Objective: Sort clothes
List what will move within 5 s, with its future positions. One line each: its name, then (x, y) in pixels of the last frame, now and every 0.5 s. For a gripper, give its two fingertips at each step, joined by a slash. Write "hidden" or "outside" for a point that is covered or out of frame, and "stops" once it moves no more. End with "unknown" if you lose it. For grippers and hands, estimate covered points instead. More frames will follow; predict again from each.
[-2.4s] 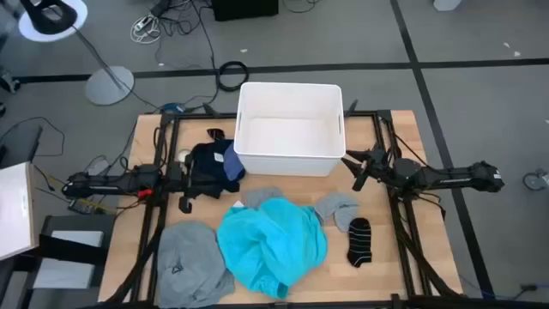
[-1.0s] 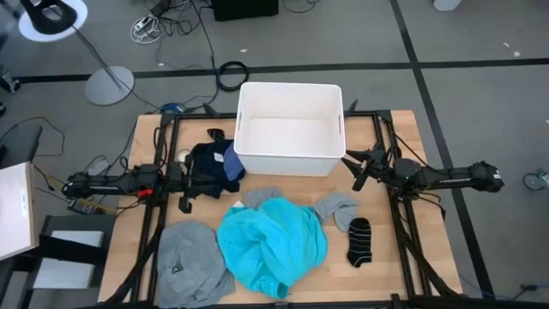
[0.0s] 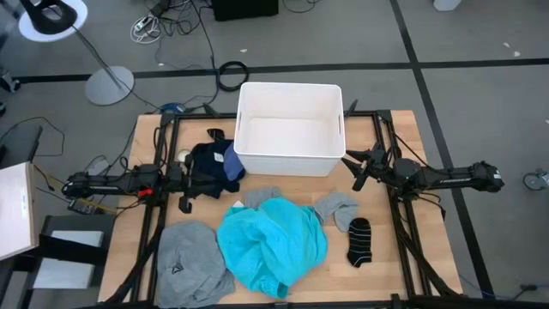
blue sock: (232, 160) (232, 160) (232, 160) (232, 160) (232, 160) (232, 160) (232, 160) (226, 158) (247, 116) (259, 135) (272, 154)
robot's left gripper: (215, 179)/(215, 187) (215, 179)/(215, 187) (215, 179)/(215, 187) (209, 168)/(209, 176) (216, 160)/(217, 167) (234, 173)/(237, 179) (236, 172)/(237, 174) (222, 159)/(222, 159) (239, 114)/(239, 114) (264, 110)/(266, 114) (253, 122)/(256, 131)

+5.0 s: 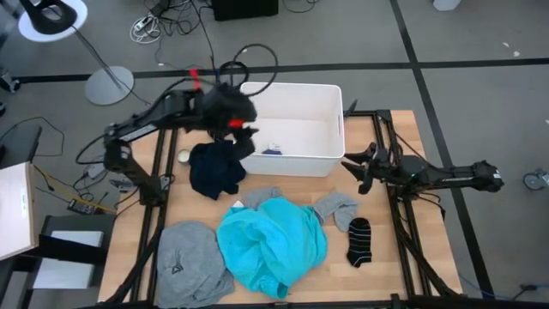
gray sock: (338, 209) (338, 209) (338, 209) (336, 210) (338, 201) (337, 176) (322, 143) (306, 129) (301, 147) stops
robot's left gripper: (253, 122)/(256, 131) (230, 155)/(233, 164) (224, 171)/(227, 179) (226, 177)/(229, 185) (224, 175)/(227, 182) (222, 174)/(226, 181) (222, 172)/(226, 179) (219, 166)/(224, 171) (216, 163)/(222, 169) (217, 167)/(222, 172) (220, 167)/(220, 167)
robot's right gripper: (343, 161)/(344, 154) (355, 164)/(357, 157) (351, 194)/(353, 188) (342, 206)/(344, 201) (347, 200)/(347, 200) (348, 177)/(348, 177) (333, 135)/(333, 135) (313, 114)/(316, 111) (323, 121)/(330, 111) (346, 146)/(353, 136) (350, 172)/(357, 164)

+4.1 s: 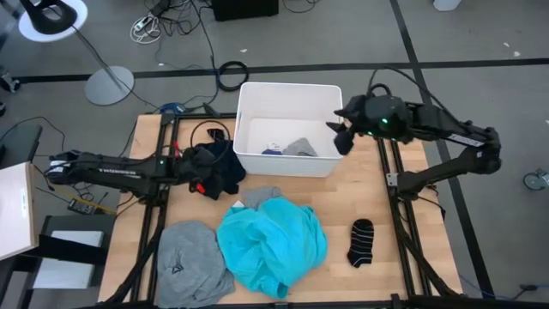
dark navy garment: (216, 168) (216, 168) (215, 167) (213, 161) (209, 129) (256, 118) (302, 117) (300, 127) (298, 138) (296, 146) (296, 146)
robot's left gripper: (216, 164)/(222, 169) (219, 169)/(221, 171) (217, 164)/(217, 164) (204, 144)/(204, 144) (200, 99)/(200, 99) (246, 63)/(246, 63) (277, 81)/(279, 84) (273, 126)/(274, 135) (278, 152)/(279, 160) (249, 159)/(250, 167) (227, 160)/(229, 167)
robot's right gripper: (328, 125)/(335, 115) (348, 148)/(355, 139) (350, 178)/(356, 170) (338, 205)/(342, 198) (334, 207)/(338, 200) (333, 208)/(337, 201) (333, 208)/(337, 202) (337, 214)/(339, 208) (353, 212)/(355, 207) (363, 225)/(366, 219) (360, 230)/(361, 227)

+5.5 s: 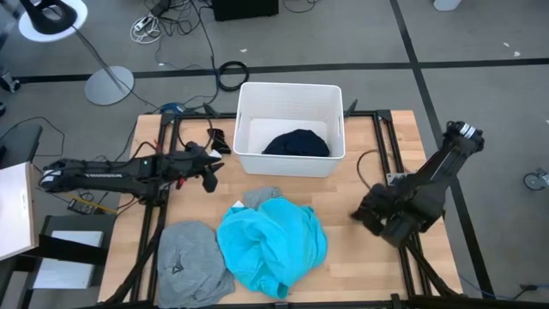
black striped sock: (367, 209) (347, 162) (323, 115) (312, 142) stops
black sock with white tag: (219, 142) (219, 142) (219, 142) (219, 142) (219, 142) (219, 142) (233, 132) (247, 121) (261, 111) (258, 125) (256, 140)
robot's left gripper: (221, 159)/(224, 163) (217, 148)/(220, 152) (218, 149)/(222, 153) (219, 149)/(222, 153) (212, 145)/(219, 149) (214, 144)/(220, 147) (222, 136)/(222, 136) (218, 103)/(218, 103) (259, 103)/(260, 104) (253, 114)/(256, 120) (247, 124)/(250, 130)
robot's right gripper: (371, 202)/(371, 202) (357, 148)/(357, 148) (331, 108)/(332, 107) (319, 116)/(325, 108) (347, 147)/(354, 138) (348, 180)/(355, 171) (329, 211)/(334, 203) (327, 212)/(331, 204) (325, 215)/(329, 207) stops

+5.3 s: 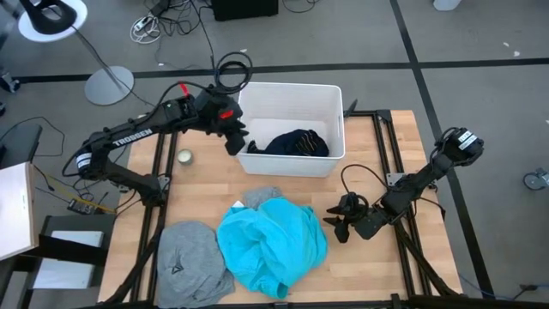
turquoise garment: (272, 245) (272, 245) (272, 245) (270, 244) (267, 241) (268, 230) (269, 231) (269, 228) (266, 202) (266, 146) (275, 104)
robot's left gripper: (244, 127)/(247, 133) (244, 142)/(246, 149) (227, 170)/(228, 177) (227, 174)/(228, 181) (225, 180)/(226, 187) (230, 199)/(232, 206) (240, 211)/(242, 217) (254, 214)/(254, 214) (250, 169)/(250, 169) (227, 99)/(227, 99) (227, 75)/(227, 75)
robot's right gripper: (324, 219)/(327, 212) (322, 226)/(323, 216) (317, 222)/(318, 213) (302, 225)/(302, 224) (293, 204)/(293, 204) (295, 189)/(295, 189) (292, 197)/(292, 197) (291, 197)/(291, 197) (281, 179)/(281, 179) (297, 99)/(297, 99) (317, 55)/(317, 55)

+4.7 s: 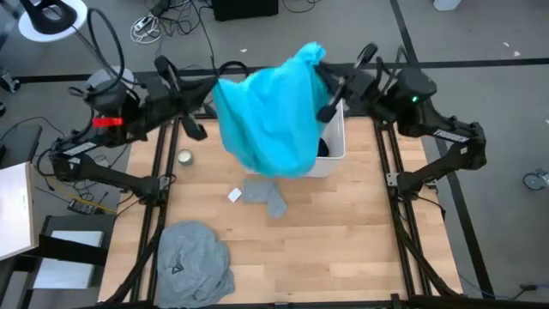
turquoise garment: (271, 115) (278, 114) (282, 133) stops
gray sock with white tag: (265, 196) (265, 196) (265, 196) (265, 196) (265, 196) (265, 196) (265, 196) (260, 196) (261, 195) (283, 157) (295, 123)
robot's left gripper: (217, 79)/(217, 79) (246, 90)/(246, 90) (275, 111)/(275, 112) (274, 110)/(278, 116) (250, 125)/(253, 134) (237, 166)/(240, 174) (237, 175)/(239, 183) (237, 176)/(239, 184) (221, 201)/(223, 208) (215, 206)/(217, 213) (215, 205)/(217, 212)
robot's right gripper: (313, 62)/(313, 62) (316, 81)/(316, 81) (302, 115)/(302, 114) (304, 127)/(309, 121) (330, 132)/(334, 123) (331, 185)/(332, 177) (299, 205)/(301, 197) (270, 206)/(272, 201) (268, 192)/(268, 192) (288, 150)/(288, 150) (298, 103)/(298, 102)

